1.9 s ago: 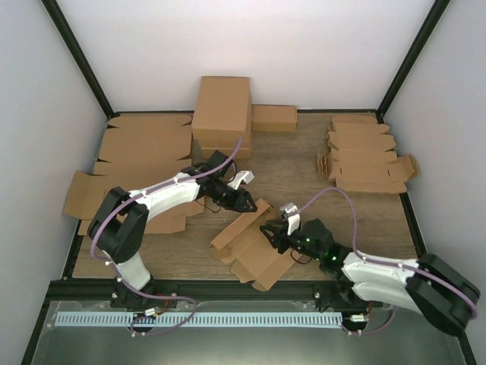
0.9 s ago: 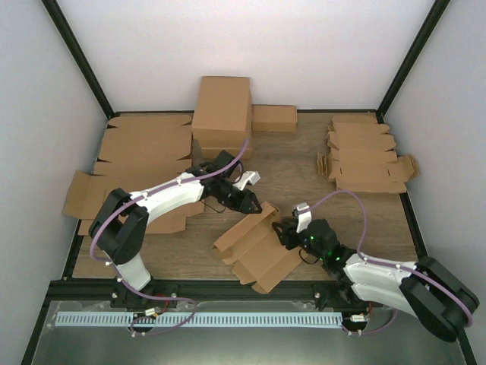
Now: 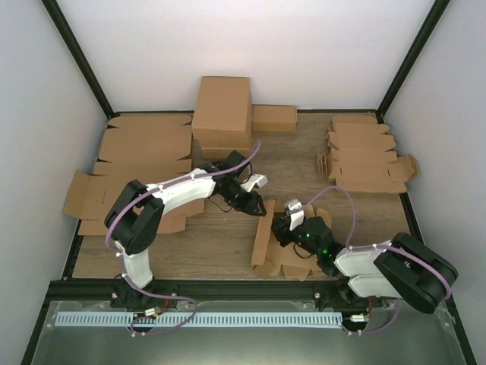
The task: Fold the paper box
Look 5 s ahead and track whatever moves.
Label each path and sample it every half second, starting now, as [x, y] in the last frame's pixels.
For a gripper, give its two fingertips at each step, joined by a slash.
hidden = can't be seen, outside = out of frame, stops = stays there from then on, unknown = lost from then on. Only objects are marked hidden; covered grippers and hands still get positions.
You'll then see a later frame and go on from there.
brown cardboard box blank: [291, 241] [291, 240] [291, 240] [292, 240] [294, 240] [297, 242] [299, 244] [300, 246] [296, 246] [277, 242] [269, 238]
robot's left gripper: [258, 211]/[265, 214] [258, 210]/[265, 212] [261, 208]/[268, 209] [266, 209]/[273, 211] [270, 209]/[277, 211] [274, 209]/[281, 212] [270, 215]/[290, 227] [275, 216]/[294, 227] [272, 219]/[287, 228] [252, 207]/[266, 217] [245, 203]/[257, 212]
robot's right gripper: [267, 219]/[274, 215] [276, 212]/[287, 208] [281, 212]/[294, 212] [282, 198]/[298, 202] [285, 200]/[296, 204] [288, 208]/[294, 211] [292, 212]/[297, 215] [291, 212]/[297, 216] [290, 213]/[295, 216] [279, 214]/[285, 217] [282, 196]/[291, 198]

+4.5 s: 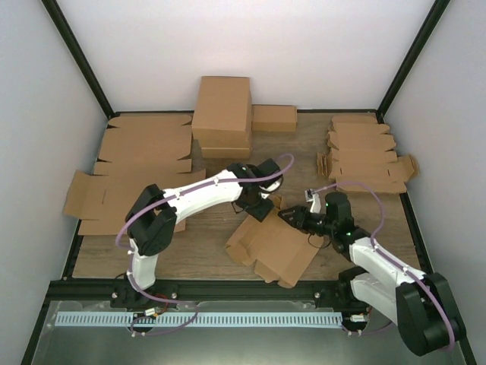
brown cardboard box blank: [276, 242] [269, 237] [276, 242] [277, 243] [276, 243] [271, 243] [242, 251] [239, 244] [243, 214] [239, 203] [236, 209]
robot's left gripper: [251, 206]/[264, 216] [245, 203]/[257, 213] [257, 211]/[267, 220] [259, 211]/[270, 220] [260, 212]/[271, 220] [261, 211]/[271, 220] [261, 207]/[274, 217] [226, 188]/[247, 198] [213, 162]/[237, 175] [199, 156]/[218, 158] [213, 177]/[226, 176]
robot's right gripper: [279, 213]/[284, 217] [283, 195]/[293, 197] [294, 198]/[305, 201] [289, 196]/[300, 193] [286, 195]/[292, 193] [285, 199]/[285, 199] [281, 216]/[282, 216] [284, 217]/[285, 217] [285, 185]/[286, 185] [273, 167]/[273, 167] [261, 181]/[261, 181]

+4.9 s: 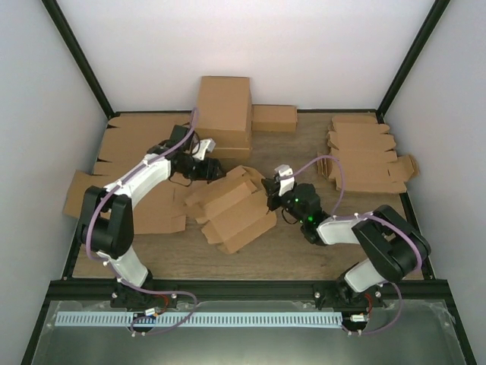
brown cardboard box blank: [232, 208] [256, 214] [250, 222] [249, 227] [250, 227] [251, 227] [252, 227] [255, 230] [254, 236] [252, 242] [252, 243]
robot's left gripper: [212, 174]/[225, 174] [221, 188]/[233, 188] [232, 188]/[243, 189] [238, 193]/[248, 194] [237, 192]/[248, 194] [238, 195]/[249, 196] [240, 194]/[251, 196] [242, 196]/[254, 199] [245, 199]/[256, 202] [247, 198]/[258, 202] [248, 201]/[259, 205]
robot's right gripper: [262, 180]/[263, 180] [256, 184]/[256, 183] [260, 192]/[261, 191] [257, 200]/[259, 199] [253, 208]/[258, 206] [260, 207]/[269, 203] [271, 178]/[273, 178] [261, 189]/[261, 189] [263, 201]/[265, 201] [264, 209]/[266, 206] [259, 212]/[262, 209]

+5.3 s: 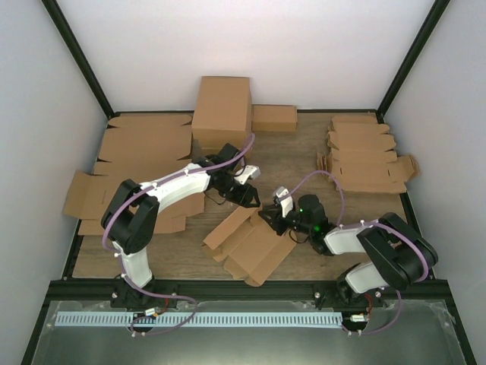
brown cardboard box blank: [251, 243] [242, 242] [237, 242] [237, 242] [237, 239] [237, 237] [237, 235] [239, 226] [248, 206] [255, 191] [259, 191]
robot's left gripper: [248, 201]/[259, 205] [249, 200]/[259, 204] [249, 202]/[258, 205] [244, 202]/[254, 204] [245, 202]/[254, 204] [242, 201]/[252, 203] [241, 202]/[251, 203] [231, 183]/[250, 188] [192, 175]/[217, 184] [208, 193]/[231, 196] [219, 187]/[231, 187]
robot's right gripper: [259, 213]/[262, 209] [256, 217]/[260, 212] [248, 218]/[255, 212] [251, 207]/[256, 204] [256, 203]/[257, 203] [254, 208]/[262, 205] [257, 206]/[258, 205] [260, 201]/[262, 201] [276, 194]/[277, 194] [281, 194]/[281, 195] [283, 194]/[284, 195]

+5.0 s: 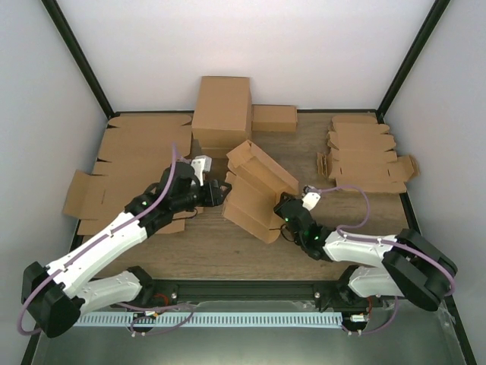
brown cardboard box blank: [260, 191] [245, 187] [240, 198] [242, 204] [247, 206] [251, 207] [256, 205] [261, 202] [266, 200] stops
robot's left gripper: [220, 187]/[231, 187] [223, 179]/[224, 179] [221, 189]/[221, 189] [228, 196]/[229, 197] [230, 200]/[240, 204] [224, 179]/[243, 183] [232, 177]/[247, 178] [237, 180]/[249, 181] [238, 177]/[250, 178] [241, 179]/[250, 179] [247, 180]/[256, 180]
robot's right gripper: [283, 194]/[284, 194] [270, 192]/[287, 203] [269, 208]/[289, 209] [259, 205]/[283, 199] [259, 197]/[285, 189] [263, 192]/[288, 186] [265, 188]/[292, 184] [268, 177]/[296, 173] [264, 181]/[291, 176] [270, 193]/[296, 187] [272, 180]/[296, 173]

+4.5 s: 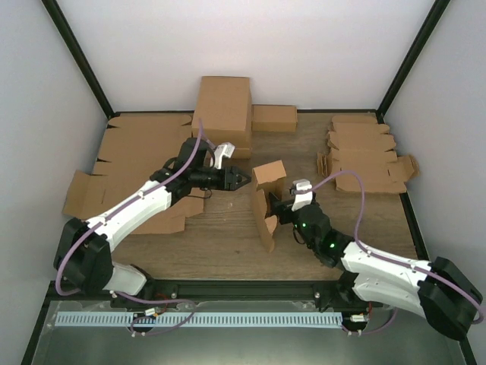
robot's left gripper: [242, 179]/[251, 179] [247, 180]/[256, 180] [247, 182]/[256, 182] [248, 180]/[257, 180] [249, 177]/[260, 178] [254, 175]/[263, 175] [259, 174]/[267, 175] [245, 172]/[257, 175] [243, 183]/[259, 190] [247, 180]/[263, 187] [253, 188]/[264, 192]
robot's right gripper: [270, 193]/[297, 187] [271, 178]/[295, 172] [269, 172]/[289, 165] [296, 164]/[313, 162] [285, 168]/[297, 168] [281, 175]/[290, 175] [284, 181]/[291, 182] [285, 184]/[294, 185] [289, 183]/[299, 183] [296, 174]/[309, 174] [277, 173]/[290, 163]

